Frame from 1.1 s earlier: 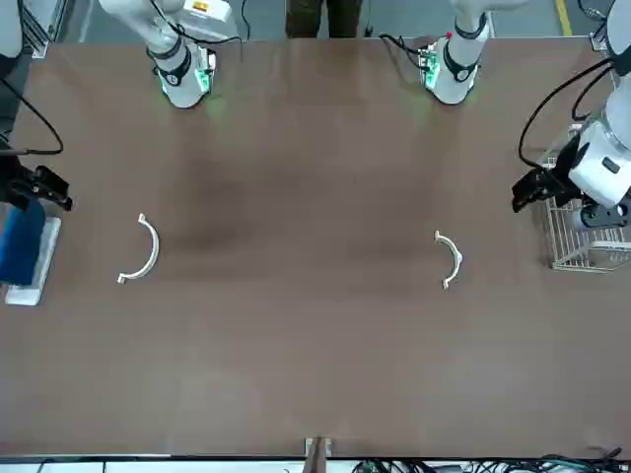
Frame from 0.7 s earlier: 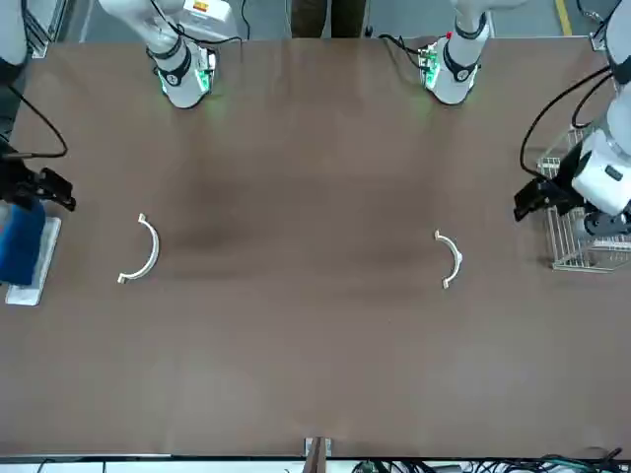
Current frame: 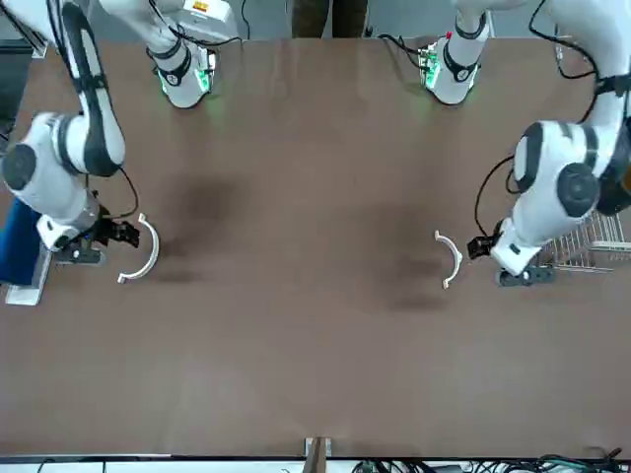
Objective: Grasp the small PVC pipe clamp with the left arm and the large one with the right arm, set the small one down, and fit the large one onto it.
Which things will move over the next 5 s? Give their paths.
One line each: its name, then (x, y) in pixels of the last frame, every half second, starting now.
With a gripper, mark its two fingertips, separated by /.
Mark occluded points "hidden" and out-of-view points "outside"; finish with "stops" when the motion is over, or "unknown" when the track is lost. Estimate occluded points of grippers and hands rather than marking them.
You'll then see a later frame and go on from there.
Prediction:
small white pipe clamp: (451, 259) (451, 259) (451, 259) (449, 258) (444, 259) (363, 239) (307, 229) (305, 233) (305, 233) hidden hidden
large white pipe clamp: (141, 249) (141, 249) (141, 249) (139, 253) (137, 254) (133, 250) (162, 247) (191, 247) (225, 246) (279, 240) (297, 237)
left gripper: (137, 245)/(107, 244) (159, 256)/(138, 254) (160, 255)/(148, 252) (157, 255)/(147, 252) (156, 254)/(145, 252) (157, 247)/(144, 245) (188, 243)/(176, 241) (218, 244)/(206, 242) (252, 242)/(241, 240) (307, 234)/(296, 232) (322, 233)/(312, 231)
right gripper: (471, 256)/(496, 254) (453, 252)/(471, 254) (452, 253)/(463, 255) (451, 253)/(462, 255) (446, 254)/(457, 256) (365, 234)/(376, 236) (310, 228)/(319, 230) (308, 232)/(318, 233) (335, 246)/(355, 247) (405, 270)/(435, 268) (449, 245)/(486, 242)

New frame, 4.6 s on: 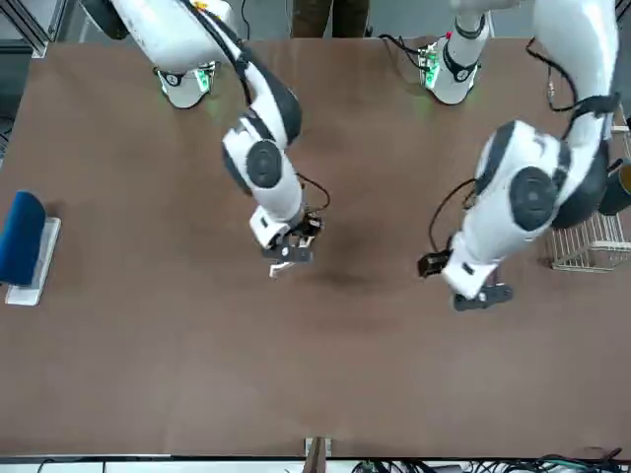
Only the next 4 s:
large white pipe clamp: (291, 238) (298, 236) (306, 234) (312, 232) stops
left gripper: (318, 233)/(309, 231) (323, 233)/(313, 231) (327, 233)/(317, 231) (330, 233)/(321, 231) (331, 234)/(320, 232) (324, 239)/(304, 236) (269, 251)/(239, 246) (132, 224)/(92, 219) (66, 195)/(22, 194)
right gripper: (421, 275)/(454, 273) (456, 238)/(494, 235) (491, 201)/(535, 196) (518, 172)/(565, 166) (512, 172)/(558, 168) (521, 169)/(566, 165) (526, 171)/(572, 168) (526, 173)/(572, 169) (524, 177)/(570, 173)

